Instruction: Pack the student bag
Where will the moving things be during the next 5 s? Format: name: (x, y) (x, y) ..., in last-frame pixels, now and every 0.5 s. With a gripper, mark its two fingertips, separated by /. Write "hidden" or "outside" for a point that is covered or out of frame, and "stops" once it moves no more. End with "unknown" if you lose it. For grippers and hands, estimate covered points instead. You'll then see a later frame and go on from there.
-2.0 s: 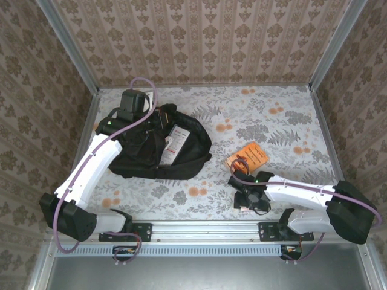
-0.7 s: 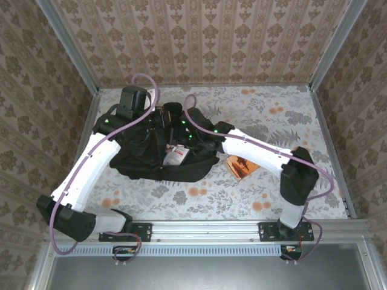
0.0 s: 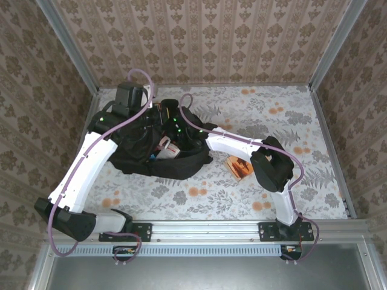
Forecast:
robot's left gripper: (166, 114)/(167, 114) (165, 114)/(166, 113) (166, 117)/(167, 117) (168, 119)/(168, 119) (167, 120)/(167, 120) (174, 122)/(175, 122) (179, 120)/(181, 120) (207, 111)/(221, 114) (229, 139)/(241, 141) (233, 147)/(243, 148) (232, 151)/(236, 151)
robot's right gripper: (155, 131)/(170, 142) (156, 133)/(171, 140) (181, 132)/(201, 134) (229, 136)/(250, 146) (235, 143)/(254, 154) (254, 146)/(270, 161) (255, 148)/(271, 162) (247, 153)/(263, 167) (250, 155)/(261, 170) (246, 150)/(255, 165) (246, 145)/(252, 161)

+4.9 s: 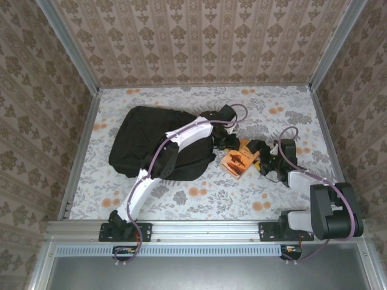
orange paperback book: (240, 158) (243, 159) (245, 159) (245, 157) (240, 151) (224, 141) (209, 131) (206, 131) (204, 124) (203, 117) (203, 113)
robot's left gripper: (232, 152)/(237, 152) (236, 151)/(237, 151) (237, 153)/(237, 153) (237, 152)/(237, 152) (225, 139)/(234, 137) (207, 123)/(217, 118) (201, 123)/(207, 117) (203, 117)/(204, 115) (186, 114)/(187, 111) (188, 105)/(188, 102) (189, 106)/(190, 103)
robot's right gripper: (246, 146)/(252, 162) (246, 149)/(255, 163) (248, 154)/(261, 168) (244, 154)/(249, 162) (250, 144)/(252, 146) (226, 132)/(227, 134) (210, 130)/(211, 131) (208, 130)/(208, 131) (212, 124)/(216, 132) (210, 122)/(211, 130) (210, 121)/(210, 123)

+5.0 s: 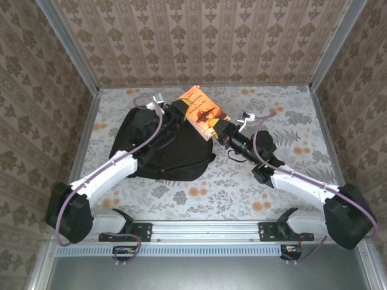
black backpack: (161, 144) (161, 144) (161, 144) (161, 144) (161, 144) (161, 144) (162, 144) (163, 144) (159, 143) (155, 143) (154, 142)
orange paperback book: (203, 113) (239, 126) (239, 138) (242, 137) (244, 136) (245, 135) (243, 132) (239, 127) (213, 133) (187, 138) (170, 141)
robot's left gripper: (189, 106)/(190, 103) (174, 114)/(185, 109) (186, 131)/(204, 131) (191, 134)/(211, 134) (192, 135)/(209, 134) (194, 139)/(204, 139) (198, 136)/(198, 136) (190, 129)/(190, 129) (175, 123)/(176, 122) (175, 122)/(175, 122) (167, 122)/(176, 119)
robot's right gripper: (210, 121)/(210, 123) (243, 134)/(246, 136) (242, 142)/(245, 144) (246, 135)/(249, 137) (248, 141)/(251, 143) (249, 140)/(251, 142) (248, 140)/(250, 142) (244, 133)/(247, 135) (211, 143)/(213, 144) (184, 145)/(186, 147) (176, 144)/(178, 146)

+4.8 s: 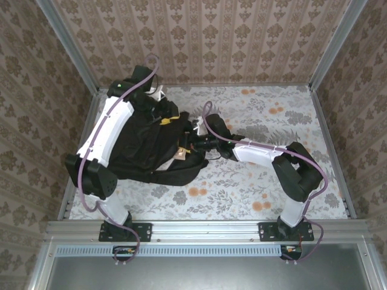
black backpack: (153, 142) (155, 142) (155, 142) (153, 143) (152, 145) (152, 146) (152, 147) (153, 147) (151, 146) (146, 145) (146, 145)
robot's left gripper: (172, 121)/(178, 118) (173, 134)/(186, 135) (174, 136)/(186, 138) (176, 140)/(187, 142) (164, 136)/(180, 140) (153, 129)/(171, 131) (159, 130)/(176, 133) (167, 135)/(184, 138) (175, 136)/(178, 137) (171, 136)/(171, 136) (162, 131)/(162, 131)
robot's right gripper: (176, 145)/(178, 146) (175, 144)/(177, 145) (175, 143)/(177, 145) (173, 142)/(175, 144) (169, 137)/(171, 139) (174, 139)/(176, 141) (177, 140)/(178, 142) stops

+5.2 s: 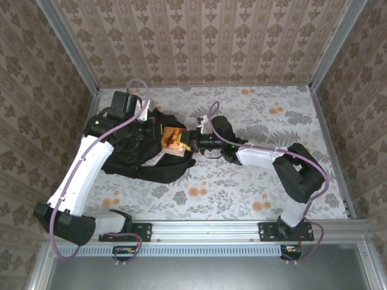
black backpack: (145, 146) (141, 144) (141, 144) (143, 146) (159, 150) (183, 157) (190, 161) (191, 161) (193, 159) (196, 156) (198, 153)
orange paperback book: (170, 141) (154, 136) (147, 142) (154, 151) (159, 156) hidden hidden hidden hidden hidden hidden
robot's left gripper: (160, 131)/(160, 131) (158, 129)/(158, 129) (154, 128)/(154, 128) (159, 130)/(159, 130) (195, 150)/(195, 150) (221, 164)/(228, 168) (165, 178)/(165, 178) (156, 198)/(156, 198) (154, 181)/(155, 181) (161, 168)/(169, 166) (147, 170)/(155, 164)
robot's right gripper: (177, 140)/(178, 142) (159, 136)/(160, 139) (148, 137)/(155, 144) (173, 139)/(183, 143) (214, 130)/(224, 135) (225, 128)/(237, 133) (215, 123)/(227, 127) (216, 128)/(228, 131) (222, 134)/(234, 139) (223, 134)/(235, 137) (199, 166)/(209, 164)

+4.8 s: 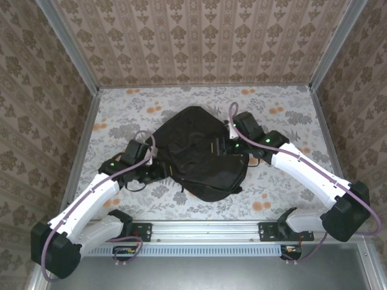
black backpack: (198, 153) (198, 153) (198, 153) (196, 151) (185, 140) (181, 138) stops
robot's left gripper: (160, 177)/(169, 173) (144, 161)/(151, 154) (141, 159)/(149, 150) (140, 154)/(148, 145) (141, 154)/(149, 146) (140, 153)/(149, 145) (140, 152)/(148, 143) (143, 161)/(152, 152) stops
robot's right gripper: (214, 148)/(225, 148) (191, 186)/(202, 185) (219, 172)/(232, 177) (226, 167)/(244, 178) (215, 120)/(230, 129) (188, 173)/(201, 175) (181, 170)/(187, 172) (187, 172)/(187, 172) (188, 171)/(190, 172) (183, 173)/(190, 175) (183, 184)/(195, 183)

